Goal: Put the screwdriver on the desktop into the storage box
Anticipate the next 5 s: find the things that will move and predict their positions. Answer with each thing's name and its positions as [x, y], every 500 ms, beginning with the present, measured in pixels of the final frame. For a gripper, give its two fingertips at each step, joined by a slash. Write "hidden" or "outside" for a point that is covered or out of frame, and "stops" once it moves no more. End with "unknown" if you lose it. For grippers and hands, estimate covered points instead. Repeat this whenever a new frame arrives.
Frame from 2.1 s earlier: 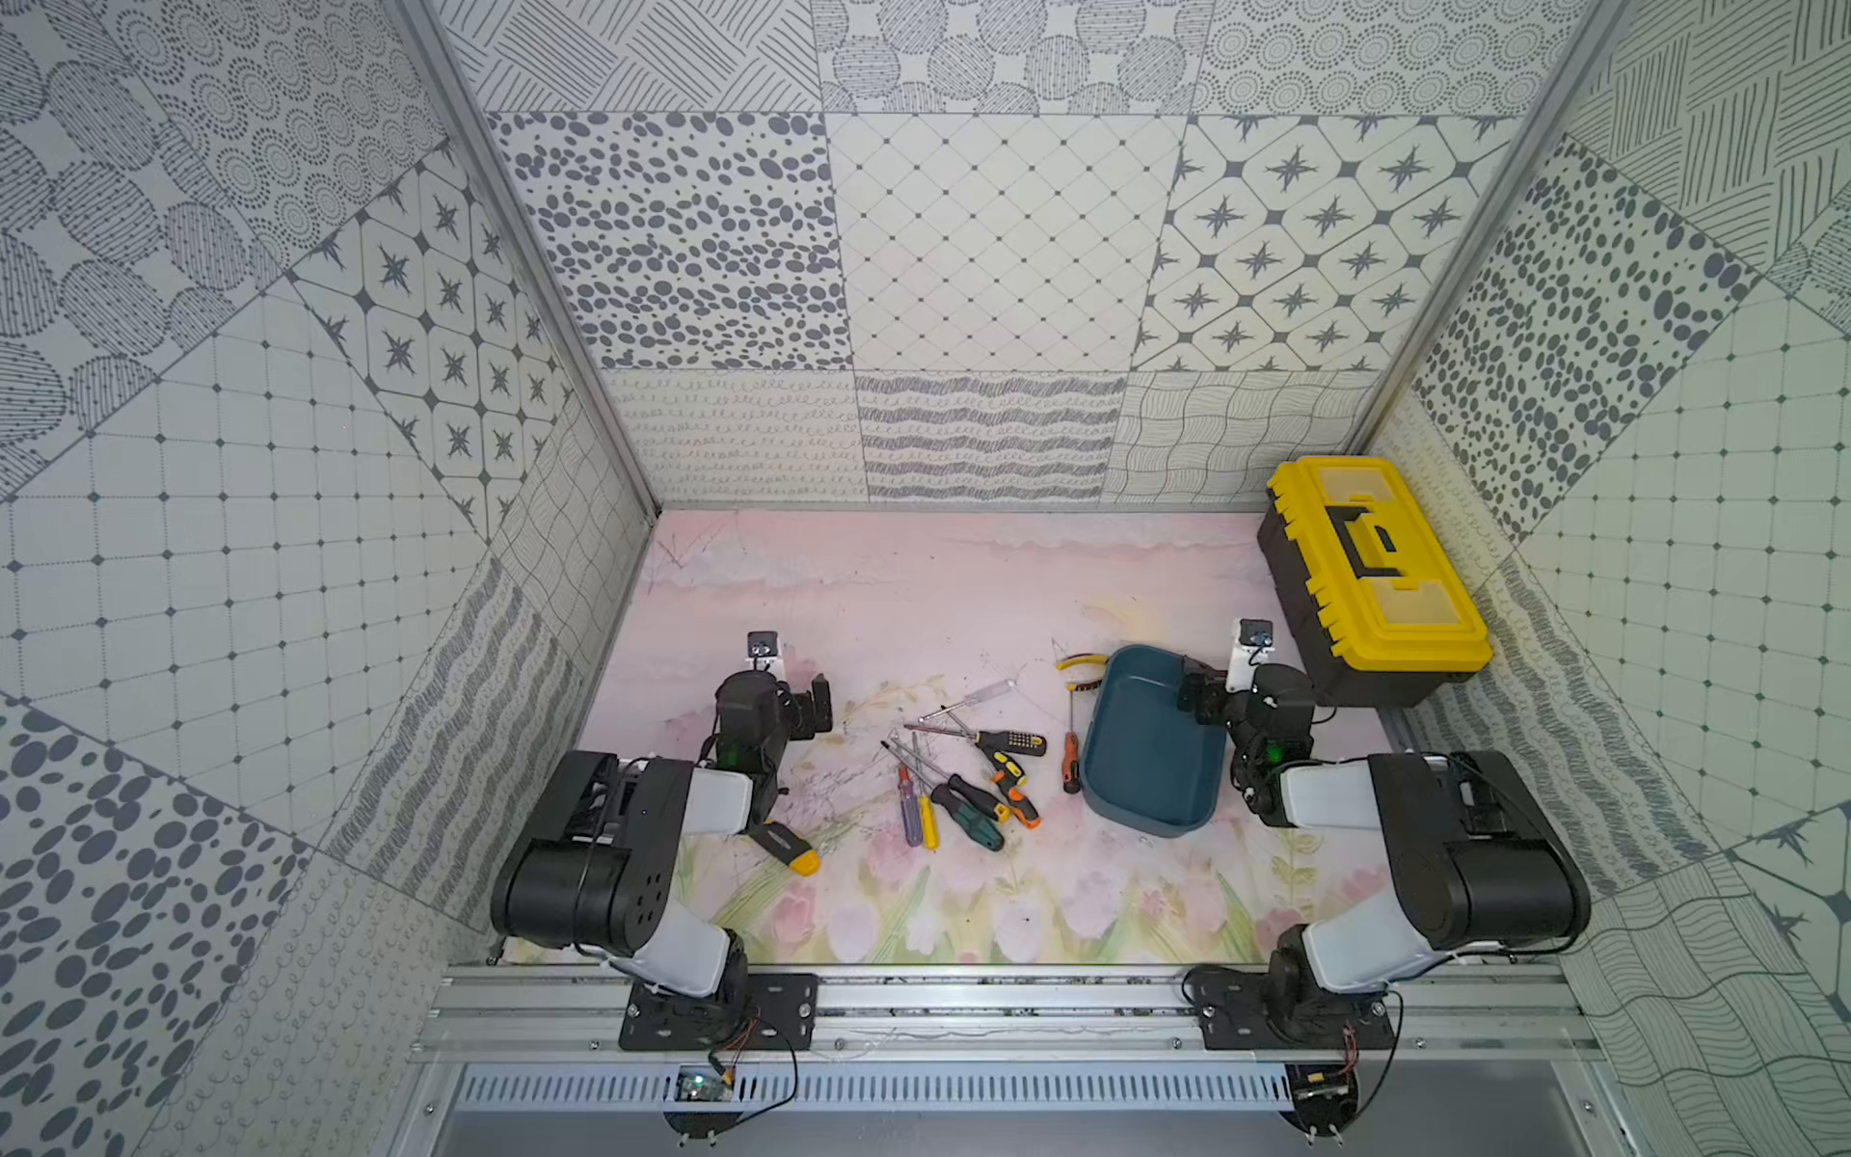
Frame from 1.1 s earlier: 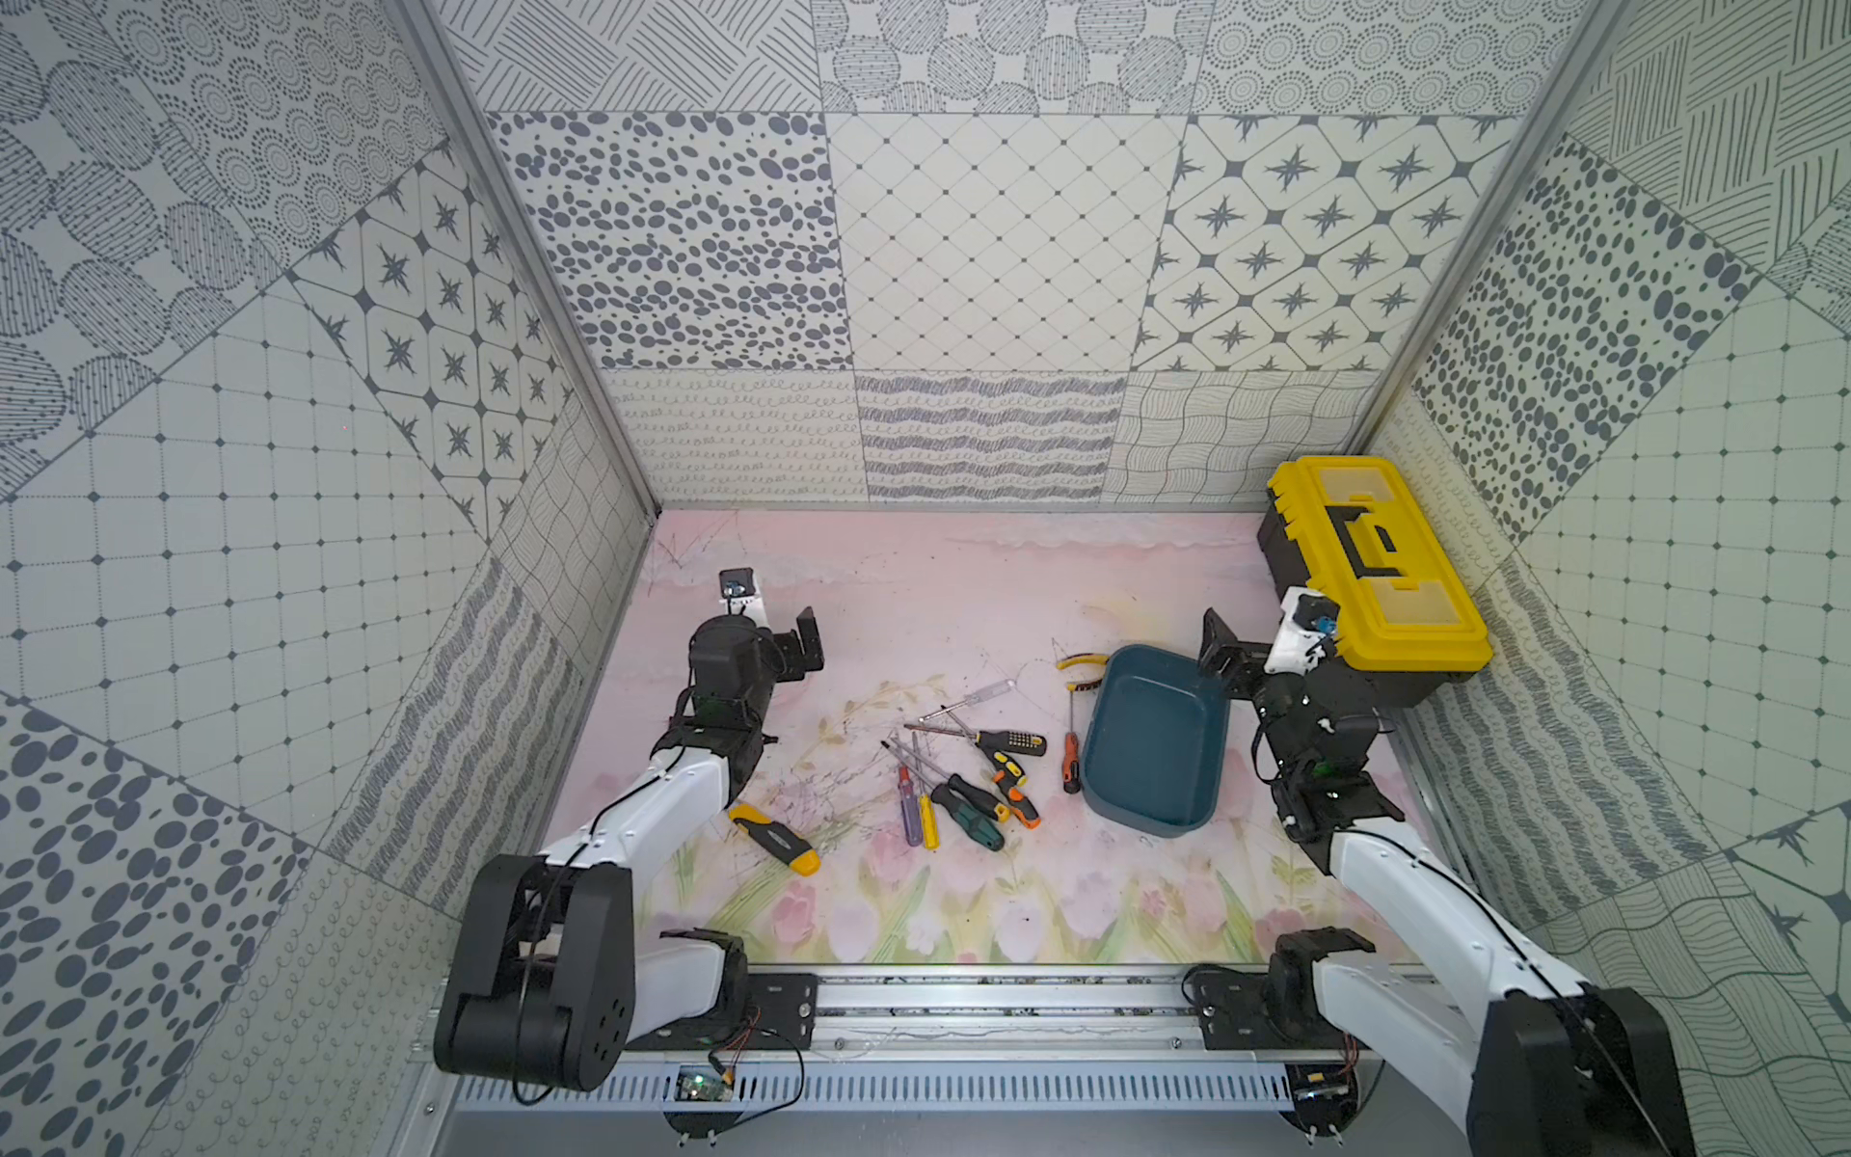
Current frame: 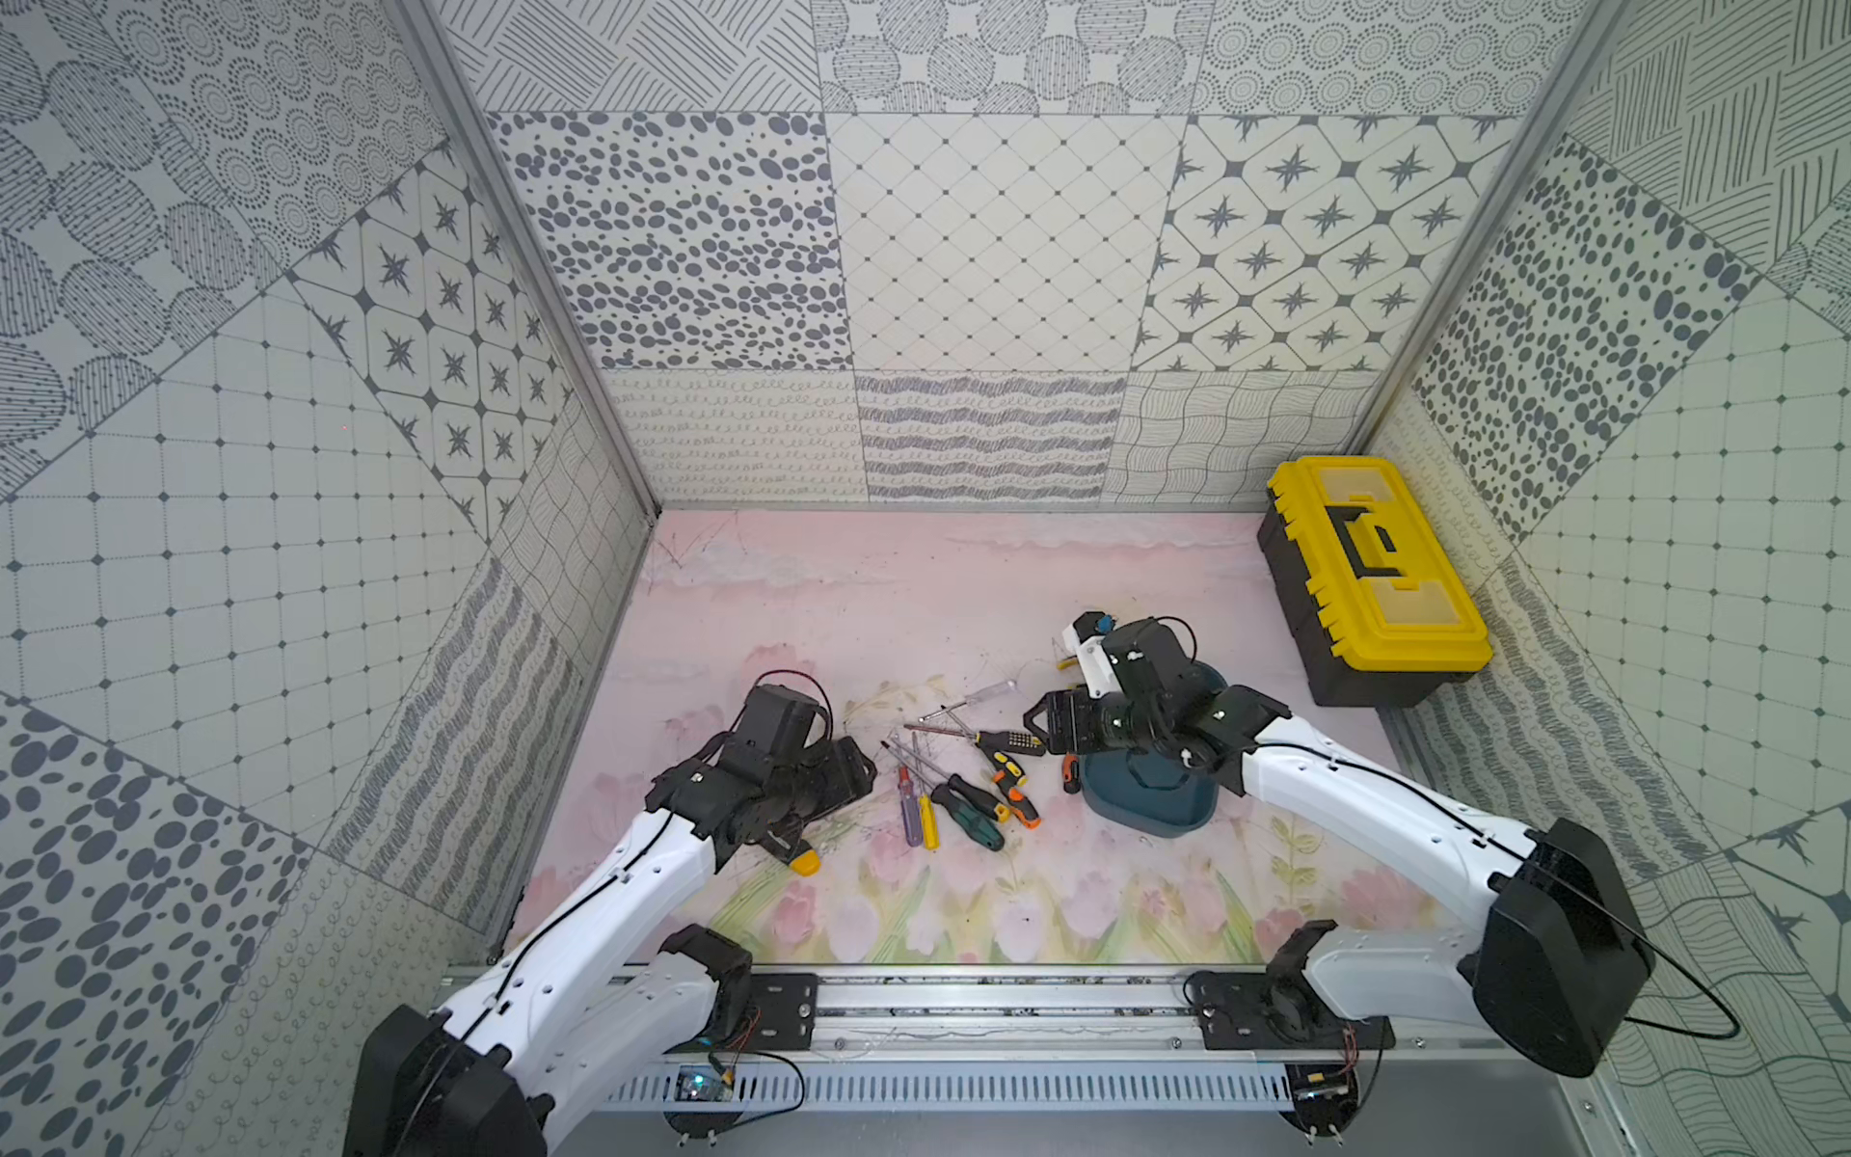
red and blue screwdriver: [905, 795] [905, 795] [905, 795] [897, 798] [856, 810] [937, 775] hidden hidden hidden [1121, 733] [1126, 734]
robot's left gripper: [826, 788]/[871, 764] [881, 829]/[917, 817] [896, 816]/[918, 810] [893, 804]/[906, 801] [848, 812]/[862, 810] [947, 764]/[962, 766] [1139, 743]/[1152, 749] [1139, 760]/[1161, 769] [1099, 715]/[1128, 721] [968, 713]/[999, 707] [948, 719]/[978, 709]
robot's right gripper: [1023, 722]/[1066, 717] [1046, 712]/[1090, 712] [1056, 709]/[1099, 712] [1056, 706]/[1099, 710] [1053, 706]/[1094, 711] [1180, 671]/[1216, 695] [1244, 705]/[1281, 734] [1239, 726]/[1277, 757] [1202, 721]/[1241, 747] [1090, 715]/[1134, 727] [1083, 730]/[1103, 733]

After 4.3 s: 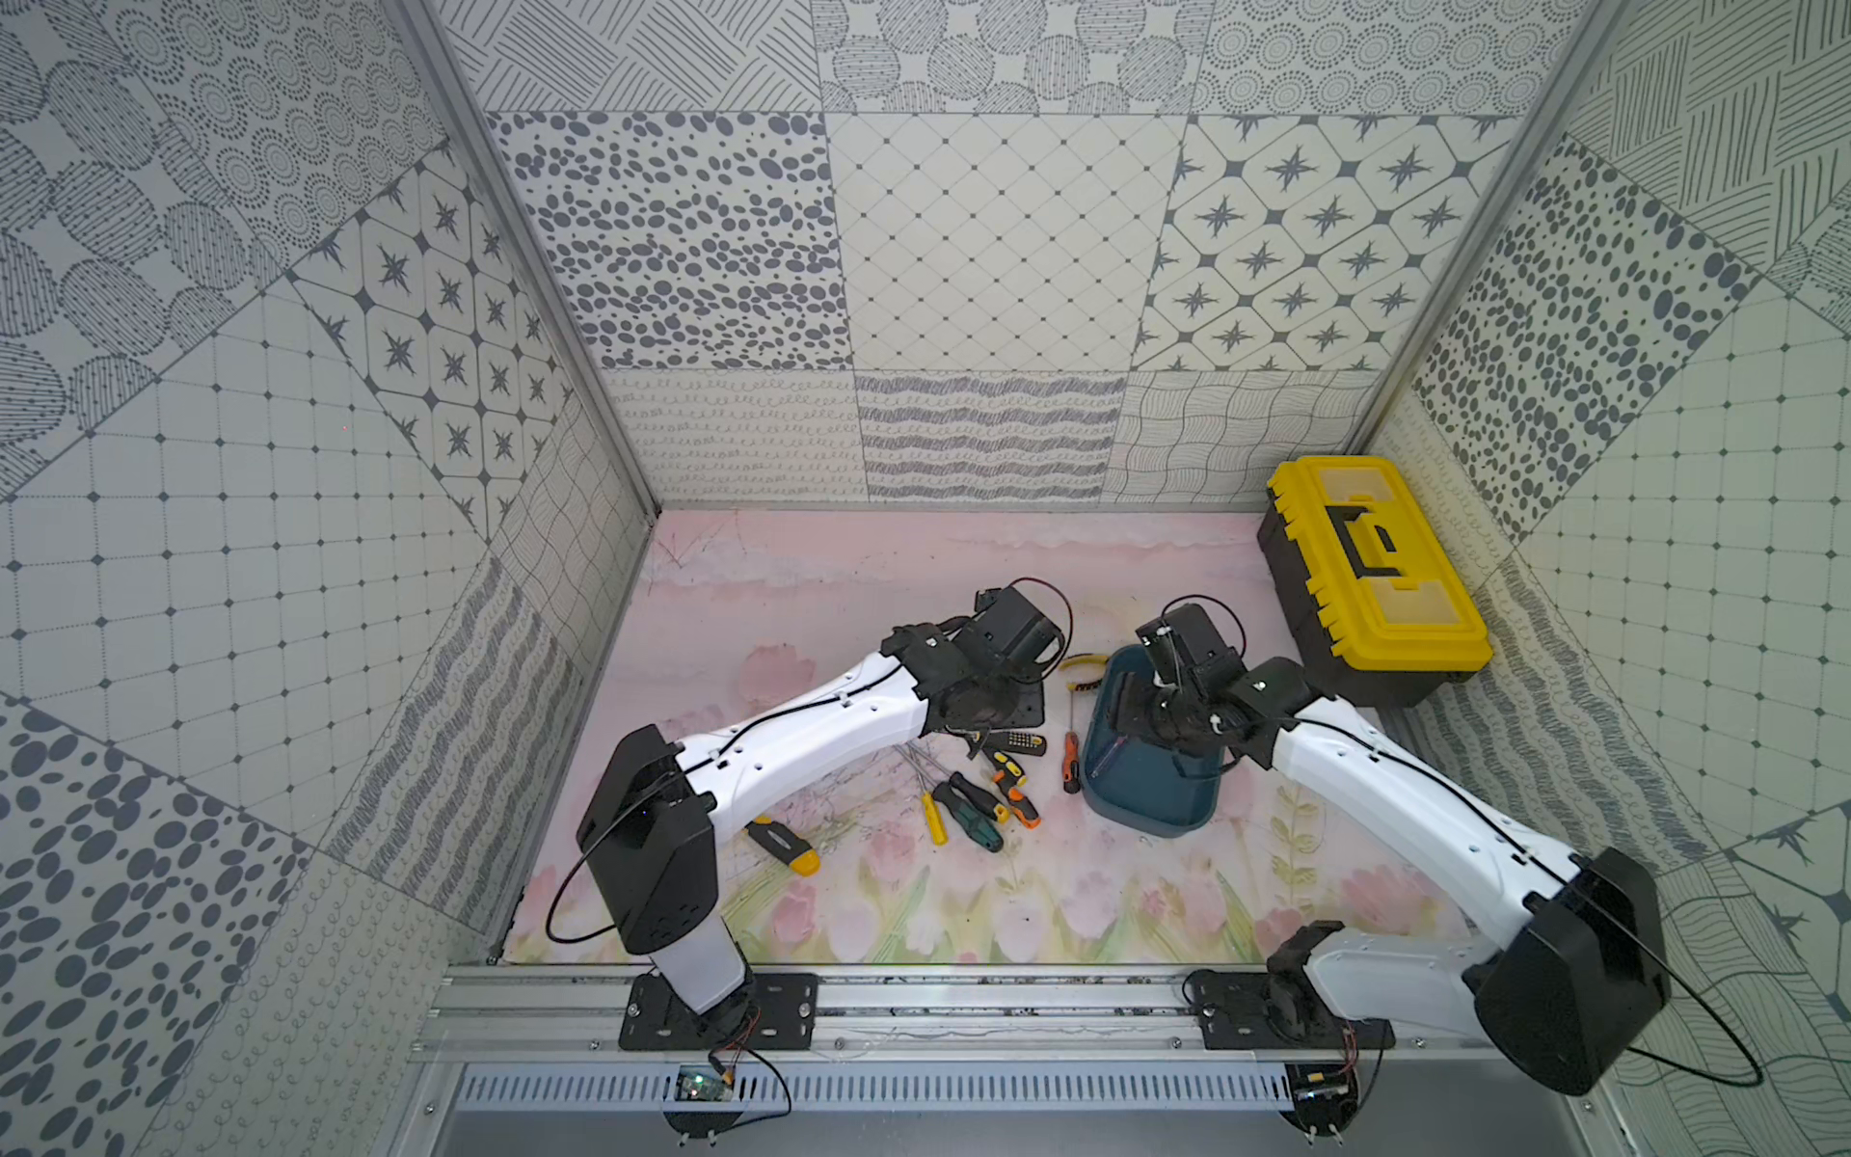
green and black screwdriver: [954, 804] [954, 804] [954, 804] [954, 804] [954, 804] [954, 804] [954, 806] [953, 800] [1000, 789] [1080, 779] [1160, 769]
robot's left gripper: [1001, 699]/[1032, 698] [953, 720]/[984, 712] [940, 715]/[971, 704] [879, 752]/[907, 734] [832, 792]/[856, 767] [824, 803]/[846, 775] [823, 801]/[845, 772] [820, 803]/[841, 774] [822, 804]/[846, 775] [856, 786]/[884, 762] [887, 802]/[919, 783]
robot's right gripper: [1109, 710]/[1155, 725] [1077, 723]/[1105, 729] [1097, 748]/[1111, 750] [1049, 720]/[1075, 715] [953, 806]/[977, 791] [945, 820]/[968, 803] [949, 830]/[969, 811] [952, 827]/[968, 813] [982, 762]/[1002, 753] [1153, 752]/[1175, 758] [1145, 778]/[1167, 784]

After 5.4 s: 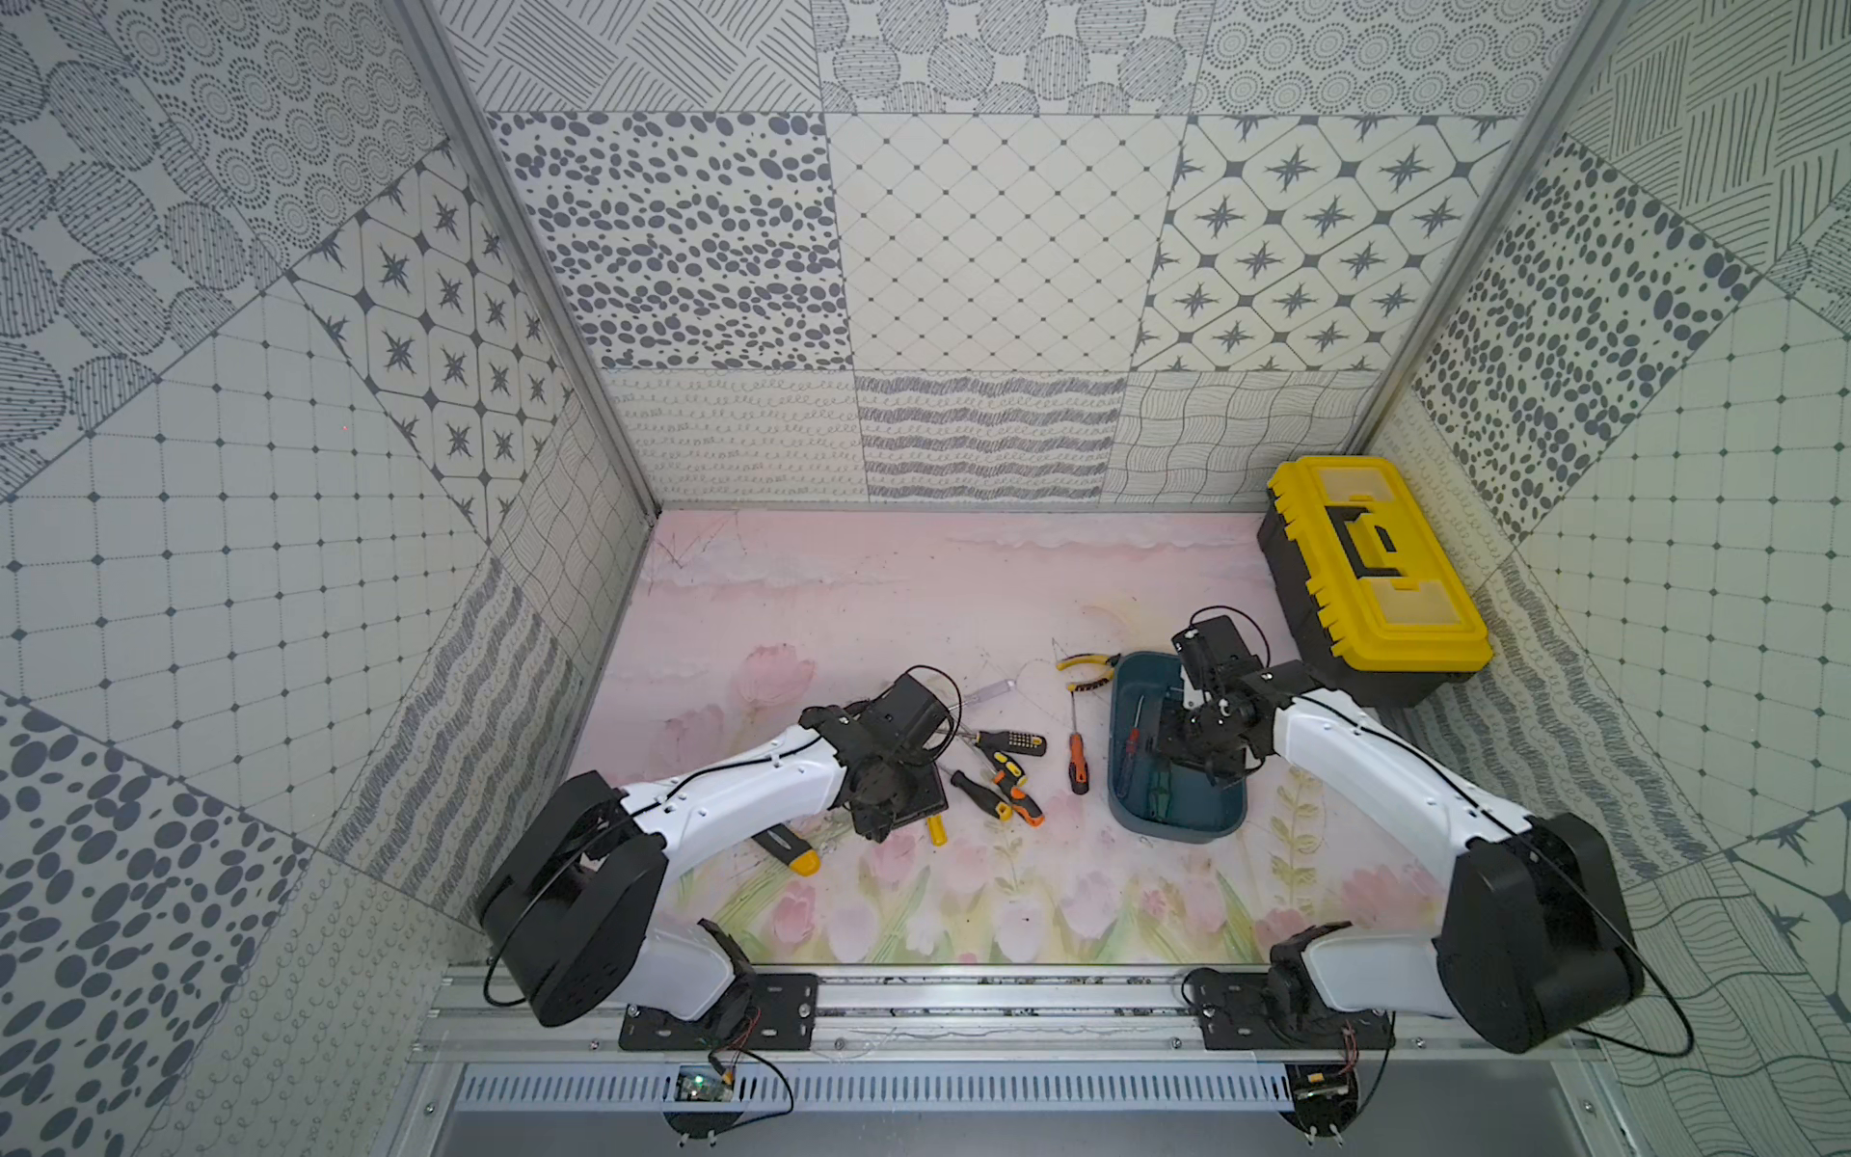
yellow screwdriver: [931, 804] [931, 804] [923, 804] [891, 814] [975, 781] [1134, 765] [1165, 765] [1172, 770] [1209, 787] [1212, 787] hidden
robot's left gripper: [900, 811]/[938, 796] [923, 809]/[951, 803] [918, 815]/[931, 813] [883, 824]/[896, 822] [955, 778]/[968, 776] [1157, 763]/[1170, 765] [1160, 779]/[1173, 782] [1141, 770]/[1174, 777] [1053, 709]/[1083, 707] [886, 737]/[912, 720] [817, 782]/[836, 756]
robot's right gripper: [1148, 747]/[1187, 758] [1160, 750]/[1195, 763] [1162, 751]/[1194, 762] [1157, 754]/[1187, 765] [1183, 736]/[1213, 748] [1257, 735]/[1288, 753] [1247, 754]/[1277, 774] [1241, 757]/[1272, 776] [1197, 752]/[1224, 764] [1025, 749]/[1052, 744] [946, 799]/[971, 777]

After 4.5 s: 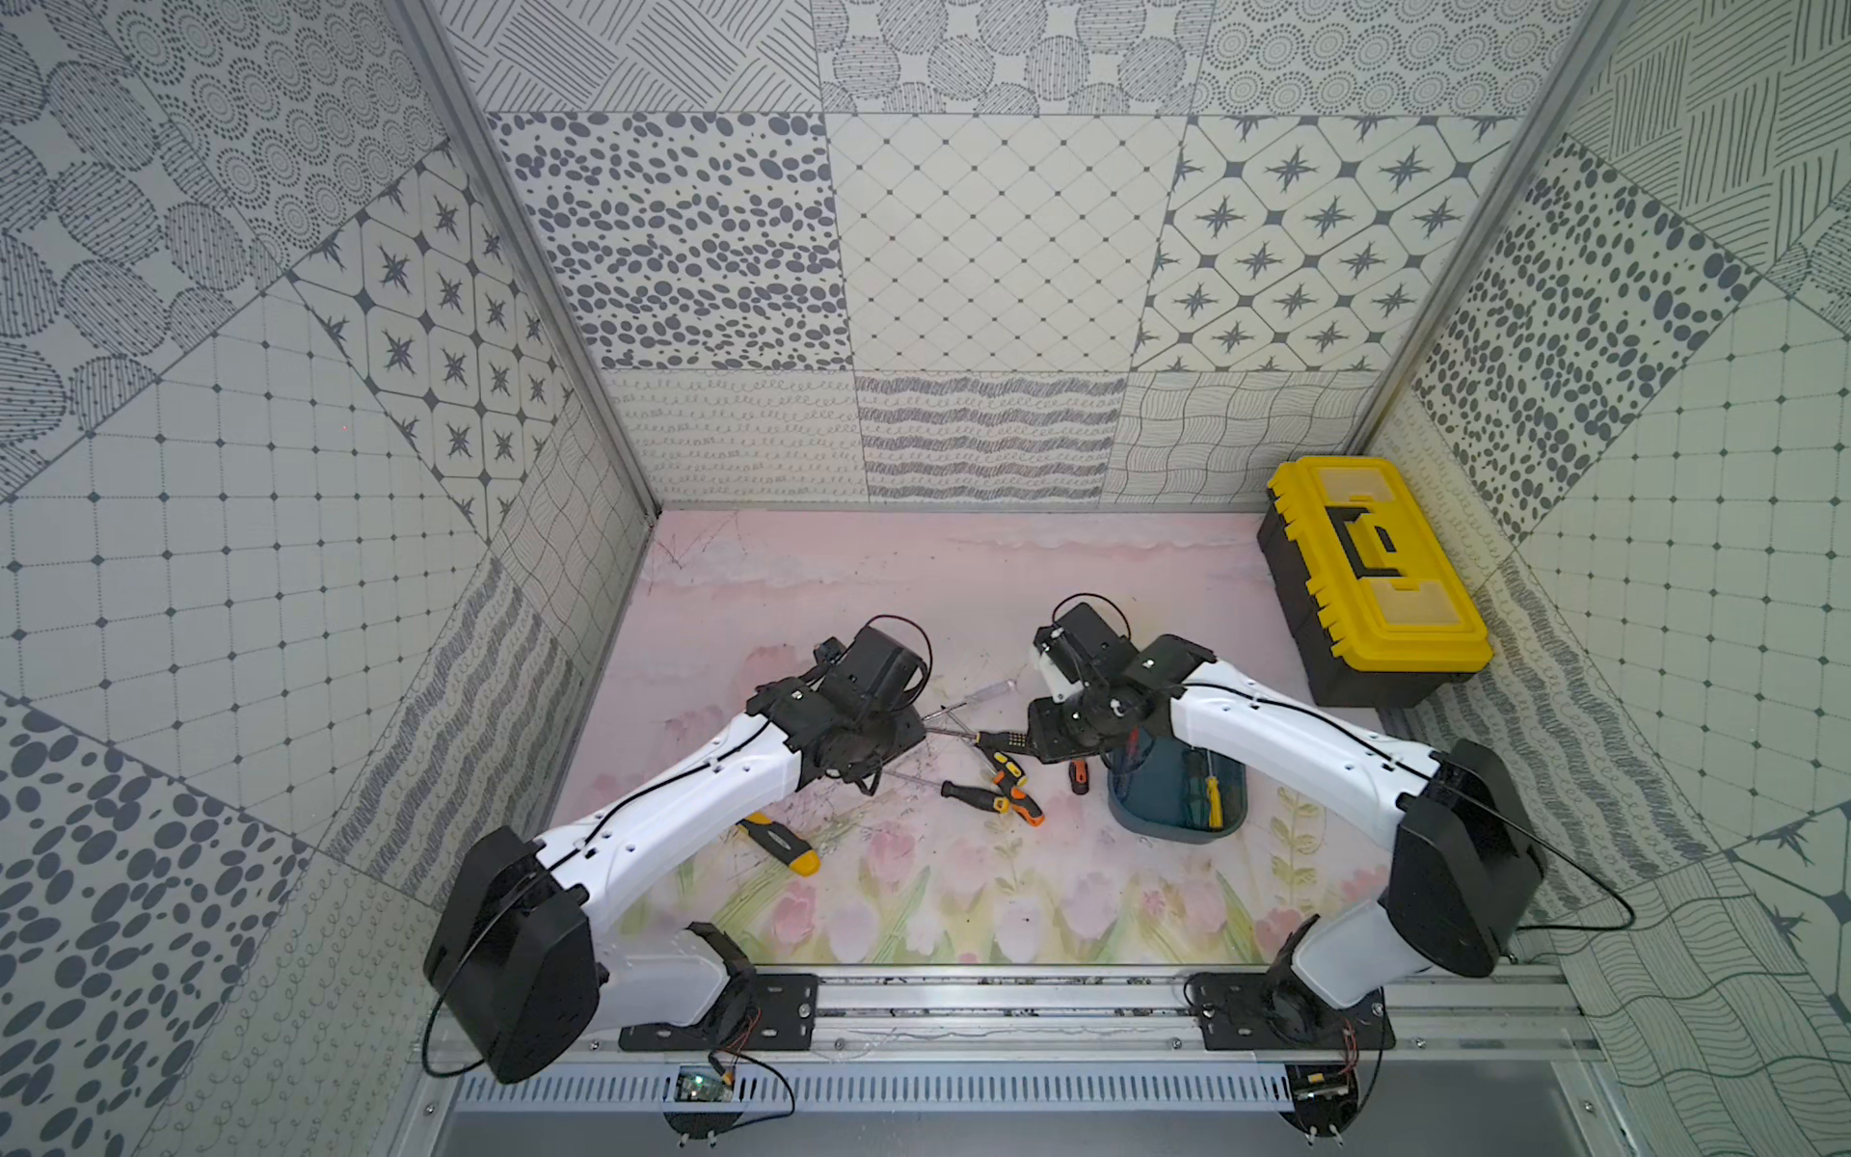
black screwdriver with yellow cap: [963, 793] [961, 792] [959, 790] [956, 789] [977, 778] [1103, 746] [1154, 767] stops
robot's left gripper: [886, 737]/[912, 720] [817, 782]/[836, 756] [811, 788]/[829, 761] [803, 787]/[821, 759] [797, 785]/[814, 758] [801, 788]/[820, 761] [835, 793]/[856, 767] [887, 794]/[912, 770] [868, 793]/[890, 767] [855, 798]/[875, 770] [855, 797]/[875, 770]
robot's right gripper: [1025, 749]/[1052, 744] [946, 799]/[971, 777] [957, 806]/[973, 788] [954, 808]/[965, 795] [947, 794]/[960, 784] [1121, 738]/[1137, 741] [1145, 766]/[1160, 771] [1109, 734]/[1140, 736] [1007, 804]/[1038, 792] [1007, 808]/[1029, 798] [1007, 815]/[1025, 805]

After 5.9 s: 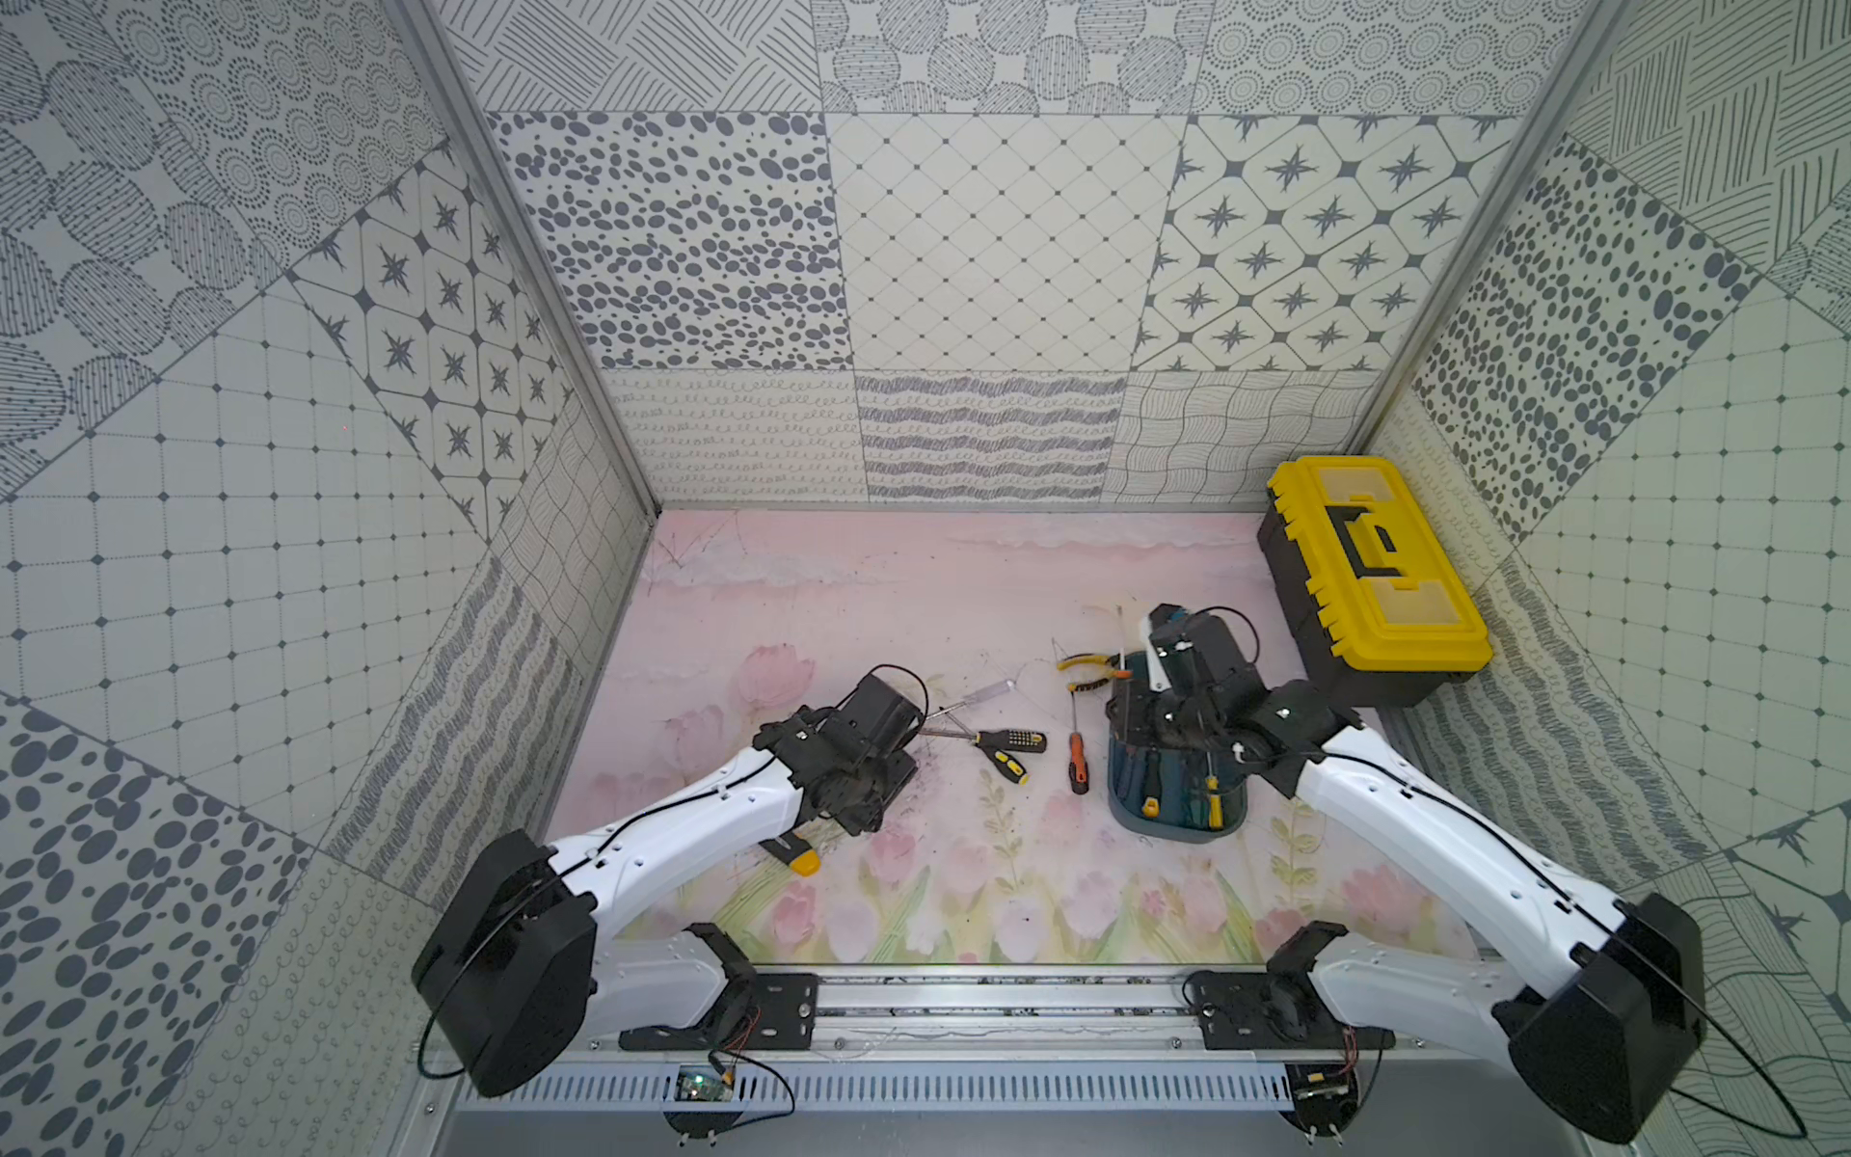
orange and black screwdriver: [1125, 686] [1150, 736] [1168, 772] stops
long black screwdriver: [989, 738] [989, 738] [989, 738] [989, 738] [989, 735] [989, 731] [1025, 737] [1102, 754] [1175, 770] [1172, 774] [1157, 769]
robot's left gripper: [880, 792]/[901, 765] [947, 793]/[969, 770] [928, 789]/[948, 764] [878, 806]/[894, 776] [865, 816]/[880, 785] [863, 815]/[877, 784] [864, 809]/[879, 779] [893, 777]/[915, 751] [930, 775]/[960, 752] [954, 769]/[991, 747] [971, 767]/[1006, 757]
robot's right gripper: [1104, 713]/[1124, 715] [1159, 780]/[1183, 789] [1085, 695]/[1122, 691] [1012, 746]/[1029, 718] [1008, 749]/[1019, 724] [1004, 749]/[1011, 732] [1008, 744]/[1017, 728] [1156, 722]/[1176, 727] [1139, 779]/[1158, 787] [1147, 750]/[1186, 767] [1156, 745]/[1193, 762]

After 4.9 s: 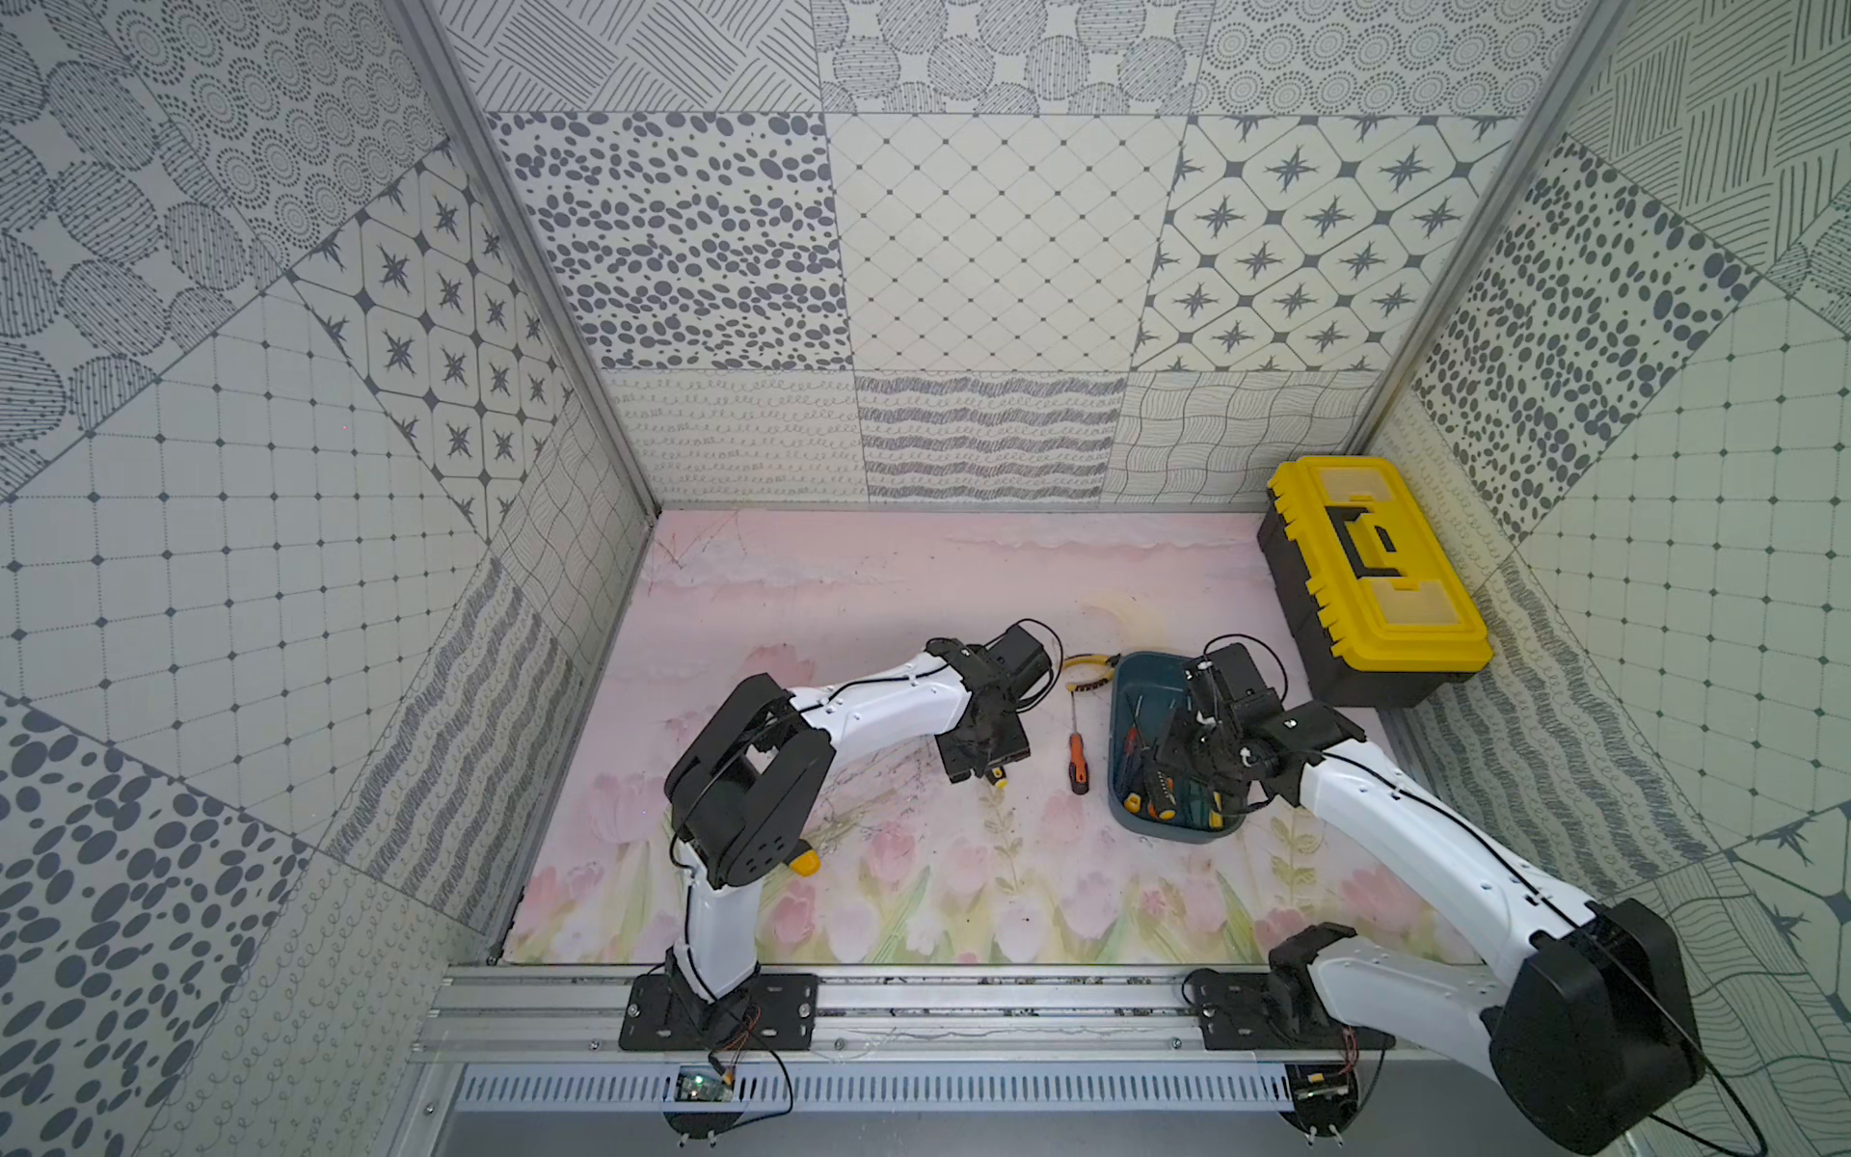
small yellow and black screwdriver: [989, 749] [986, 749] [976, 756] [956, 770] [930, 788] [989, 780] [1105, 754] [1148, 760] stops
robot's left gripper: [970, 765]/[1008, 751] [971, 769]/[999, 763] [970, 769]/[986, 766] [939, 791]/[955, 786] [926, 803]/[943, 800] [935, 796]/[953, 797] [1103, 747]/[1122, 750] [1138, 766]/[1157, 768] [1132, 763]/[1166, 766] [1011, 700]/[1046, 690] [890, 730]/[919, 710]
robot's right gripper: [1155, 745]/[1193, 762] [1158, 747]/[1193, 763] [1158, 749]/[1193, 765] [1158, 749]/[1192, 765] [1145, 730]/[1179, 742] [1160, 724]/[1192, 736] [1259, 724]/[1293, 745] [1265, 744]/[1300, 766] [1263, 747]/[1298, 769] [1136, 732]/[1168, 742] [1048, 739]/[1085, 743]

